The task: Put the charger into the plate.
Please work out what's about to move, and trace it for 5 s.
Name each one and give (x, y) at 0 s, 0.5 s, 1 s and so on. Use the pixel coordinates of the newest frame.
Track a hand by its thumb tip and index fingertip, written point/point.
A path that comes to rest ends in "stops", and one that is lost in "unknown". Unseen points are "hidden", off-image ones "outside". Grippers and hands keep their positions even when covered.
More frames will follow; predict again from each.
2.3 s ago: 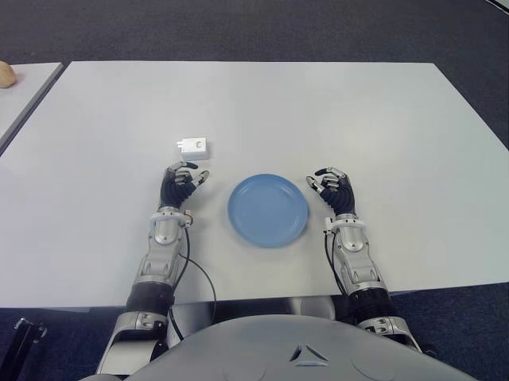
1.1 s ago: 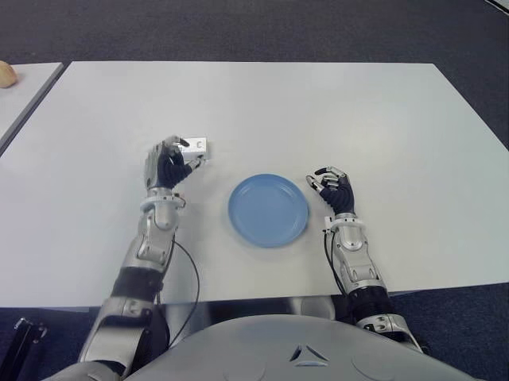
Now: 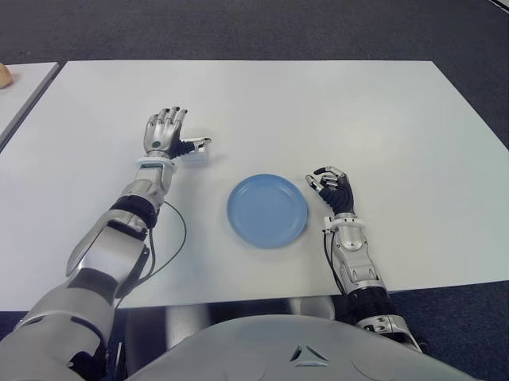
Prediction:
white charger: (194, 148) (194, 149) (194, 149) (194, 150) (194, 151) (196, 151) (196, 151) (196, 150) (200, 147) (216, 134) (239, 148)
left robot hand: (210, 141)/(186, 111) (210, 148)/(188, 120) (209, 156)/(189, 129) (209, 164)/(191, 138) (208, 164)/(189, 141) (206, 162)/(188, 141) (205, 162)/(187, 141) (204, 162)/(186, 140) (209, 160)/(191, 137) (224, 149)/(208, 123) (246, 165)/(232, 133)

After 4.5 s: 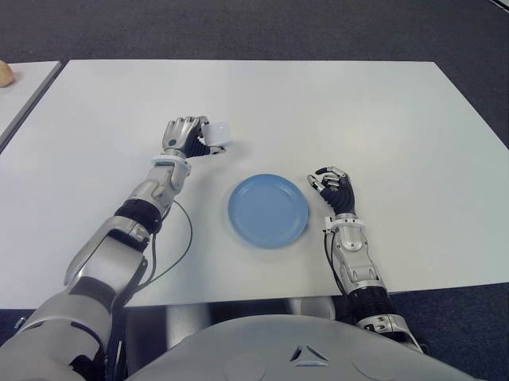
white charger: (216, 134) (239, 148) (264, 173) (274, 202) (273, 211) (272, 212) (274, 209) stops
left robot hand: (224, 149)/(208, 123) (246, 165)/(232, 133) (267, 191)/(259, 156) (272, 218)/(271, 182) (270, 228)/(271, 191) (269, 229)/(270, 191) (266, 225)/(279, 181) (272, 219)/(280, 172) (277, 213)/(277, 164) (271, 196)/(259, 148) (237, 173)/(208, 142)

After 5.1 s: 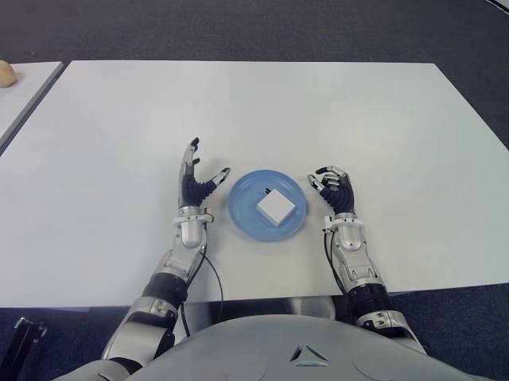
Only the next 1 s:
left robot hand: (229, 169)/(197, 142) (208, 173)/(196, 169) (216, 171)/(206, 166)

